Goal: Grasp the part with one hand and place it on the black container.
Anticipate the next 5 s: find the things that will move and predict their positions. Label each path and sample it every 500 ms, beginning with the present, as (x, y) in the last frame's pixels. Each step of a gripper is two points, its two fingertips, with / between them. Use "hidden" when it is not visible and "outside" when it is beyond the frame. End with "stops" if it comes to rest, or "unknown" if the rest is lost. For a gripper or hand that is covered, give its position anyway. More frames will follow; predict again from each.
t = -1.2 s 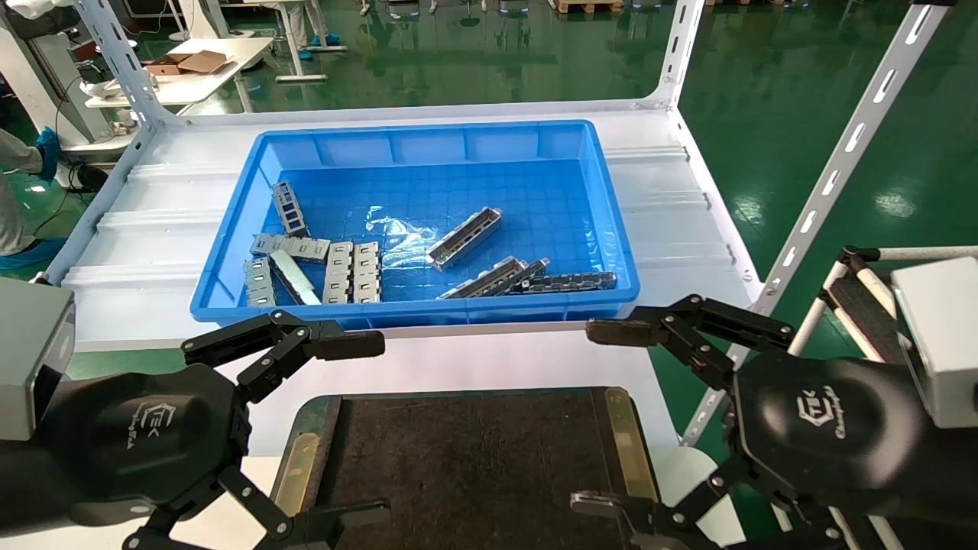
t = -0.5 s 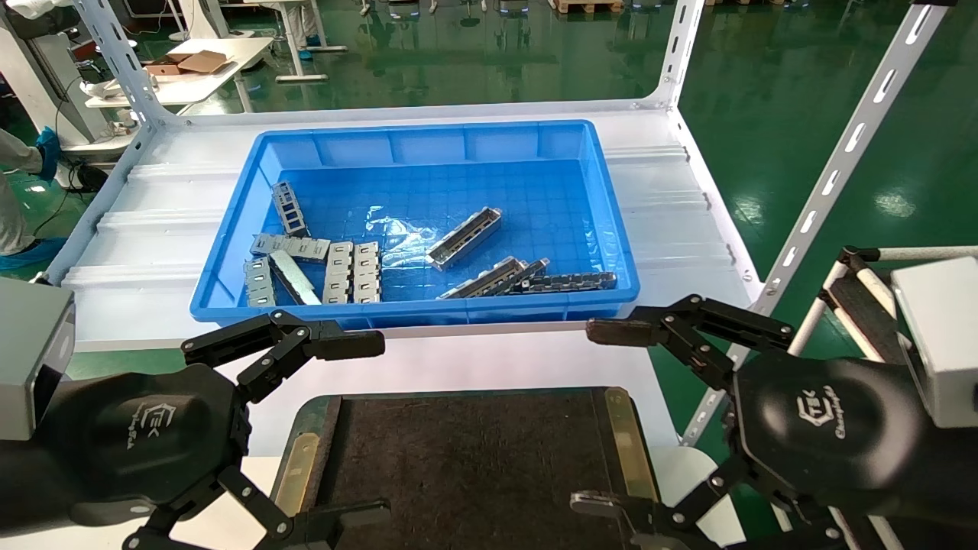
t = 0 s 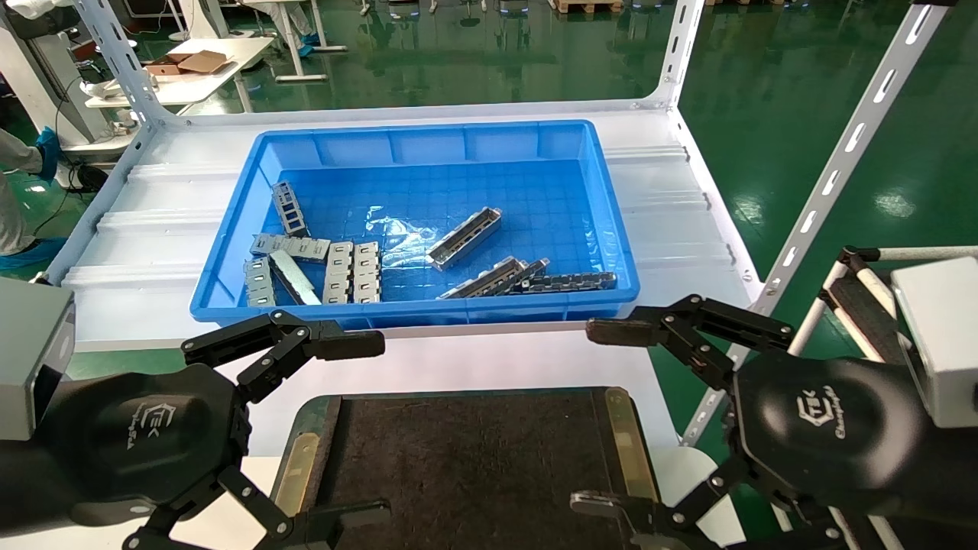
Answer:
gray metal part: (463, 237) (463, 237) (463, 237) (463, 237) (463, 237) (463, 237) (465, 231) (468, 225) (481, 207) (500, 239) (525, 434)
robot's left gripper: (379, 475)/(375, 351) (405, 406)/(389, 302) (457, 298)/(427, 229) (480, 248)/(443, 202) (479, 241)/(440, 205) (471, 247)/(433, 216) (466, 248)/(438, 227) (463, 225)/(450, 215) (470, 178)/(460, 169) (478, 238)/(470, 224) (497, 433)/(490, 418)
robot's right gripper: (630, 482)/(632, 353) (630, 482)/(632, 353) (630, 482)/(632, 353) (630, 482)/(632, 353) (630, 482)/(632, 353) (627, 478)/(630, 355) (615, 457)/(618, 368) (605, 426)/(607, 391) (604, 413)/(605, 404) stops

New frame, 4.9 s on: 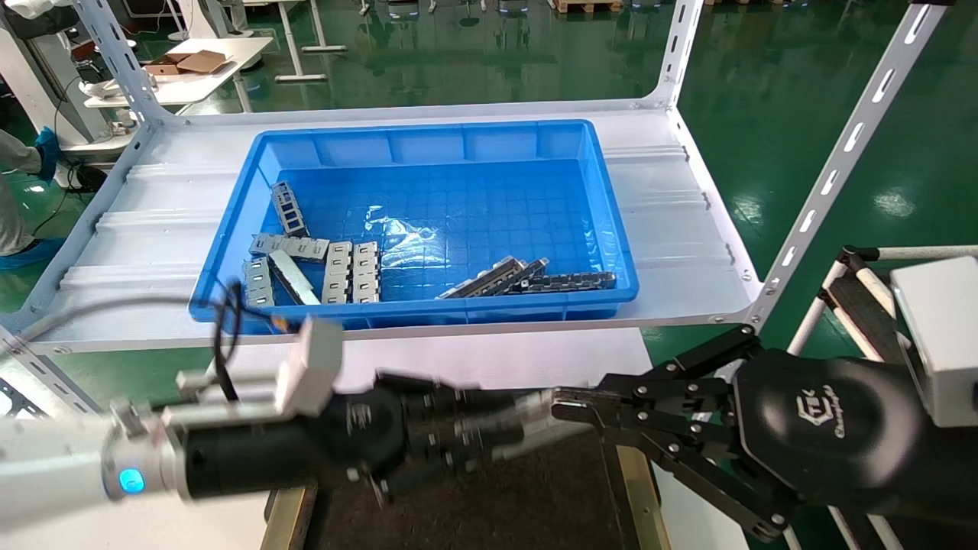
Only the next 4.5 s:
gray metal part: (533, 426) (492, 463) (509, 435) (500, 427) (495, 429) (496, 436) (498, 441) stops
robot's left gripper: (495, 403)/(489, 388) (489, 461)/(479, 452) (504, 438)/(492, 435) (498, 425)/(486, 424) (493, 431)/(482, 430) (492, 440)/(481, 441) (497, 440)/(482, 441) (508, 426)/(477, 425) (510, 451)/(467, 434) (481, 474)/(440, 436)
robot's right gripper: (604, 412)/(605, 405) (604, 412)/(605, 405) (604, 412)/(605, 405) (604, 412)/(605, 405) (604, 412)/(605, 405) (604, 412)/(605, 405) (605, 416)/(605, 401) (608, 439)/(611, 381) (621, 468)/(624, 361) (629, 481)/(632, 354)

